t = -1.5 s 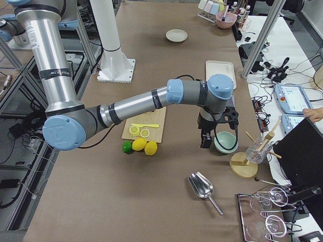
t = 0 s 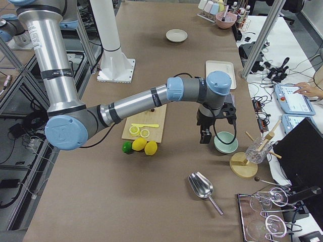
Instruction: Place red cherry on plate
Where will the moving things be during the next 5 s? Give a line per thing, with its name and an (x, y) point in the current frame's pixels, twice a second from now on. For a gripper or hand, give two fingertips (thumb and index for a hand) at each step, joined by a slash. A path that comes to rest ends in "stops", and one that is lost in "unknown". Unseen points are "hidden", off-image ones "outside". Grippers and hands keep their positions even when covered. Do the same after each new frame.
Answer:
robot's left gripper: outside (180, 1)/(180, 2) (178, 9)/(177, 11) (178, 18)/(177, 19) (179, 25)/(178, 27) (179, 28)/(178, 30) (179, 29)/(178, 31) (179, 31)/(178, 32) (178, 34)/(178, 35) stops
robot's right gripper: (199, 126)/(202, 142) (199, 122)/(202, 138) (198, 119)/(202, 135) (197, 120)/(200, 136) (197, 120)/(200, 136) (197, 120)/(200, 136) (196, 120)/(200, 136) (196, 120)/(199, 135) (196, 119)/(200, 135) (197, 118)/(200, 133) (197, 117)/(200, 132)

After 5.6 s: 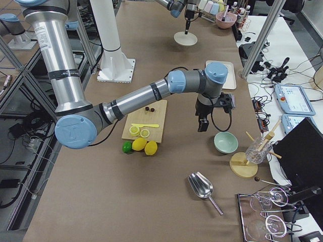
round cream plate: (185, 38) (188, 45) (189, 51) (184, 58) (180, 65) (177, 70) stops
robot's left gripper: (185, 36)/(185, 36) (187, 42)/(187, 42) (185, 51)/(185, 51) (178, 62)/(178, 62) (176, 64)/(176, 64) (176, 62)/(176, 64) (184, 48)/(185, 51) (189, 34)/(189, 36) (188, 29)/(188, 30) (187, 26)/(187, 28) (187, 25)/(186, 27)
robot's right gripper: (197, 116)/(200, 131) (198, 114)/(200, 129) (198, 113)/(200, 127) (197, 113)/(199, 128) (196, 115)/(197, 129) (195, 115)/(197, 129) (197, 107)/(199, 122) (190, 93)/(191, 107) (175, 85)/(176, 99) (166, 84)/(166, 96) (159, 93)/(160, 104)

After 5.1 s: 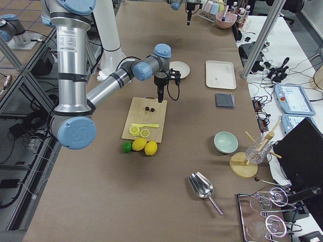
pair of dark red cherries: (150, 109) (150, 109) (150, 109) (150, 109) (150, 109) (150, 108) (153, 103) (163, 83) (173, 62) (173, 57) (173, 62)
robot's left gripper: (187, 25)/(186, 27) (186, 25)/(186, 27) (186, 23)/(185, 25) (185, 23)/(185, 25) (185, 22)/(185, 24) (185, 22)/(185, 24) (185, 22)/(185, 24) (185, 21)/(185, 23) (184, 20)/(184, 22) (180, 18)/(180, 20) (178, 18)/(178, 19)
robot's right gripper: (159, 94)/(159, 105) (155, 102)/(154, 112) (153, 103)/(152, 112) (153, 105)/(152, 113) (153, 107)/(153, 113) (154, 110)/(154, 112) (156, 104)/(156, 107) (168, 81)/(168, 84) (177, 61)/(177, 63) (176, 56)/(176, 57) (175, 62)/(175, 63)

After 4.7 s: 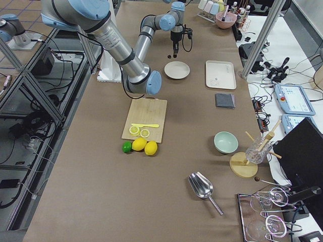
pair of dark red cherries: (172, 56) (173, 64) (173, 69) (174, 73) stops
human hand: outside outside outside outside outside outside outside outside (308, 117)/(298, 116) (306, 110)/(296, 109) (303, 100)/(293, 100)
robot's left gripper: (179, 18)/(179, 19) (178, 17)/(178, 19) (177, 17)/(177, 19) (177, 17)/(178, 19) (177, 17)/(178, 19) (177, 17)/(178, 19) (177, 17)/(177, 19) (177, 16)/(177, 18) (177, 14)/(178, 16) (177, 13)/(177, 15) (174, 10)/(175, 12)
robot's right gripper: (175, 56)/(175, 58) (175, 64)/(175, 66) (176, 70)/(176, 71) (176, 74)/(176, 76) (176, 67)/(176, 73) (177, 54)/(177, 62) (178, 53)/(179, 61) (189, 72)/(190, 81) (200, 87)/(203, 98) (201, 109)/(205, 122) (200, 128)/(205, 143)

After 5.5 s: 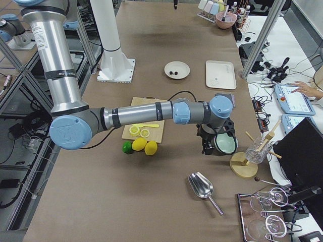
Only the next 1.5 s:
human hand: (300, 91)/(291, 92) (302, 90)/(292, 90) (301, 91)/(292, 91) (303, 88)/(296, 86)
robot's right gripper: (199, 139)/(204, 155) (204, 149)/(208, 167) (208, 150)/(212, 168) (209, 152)/(213, 170)

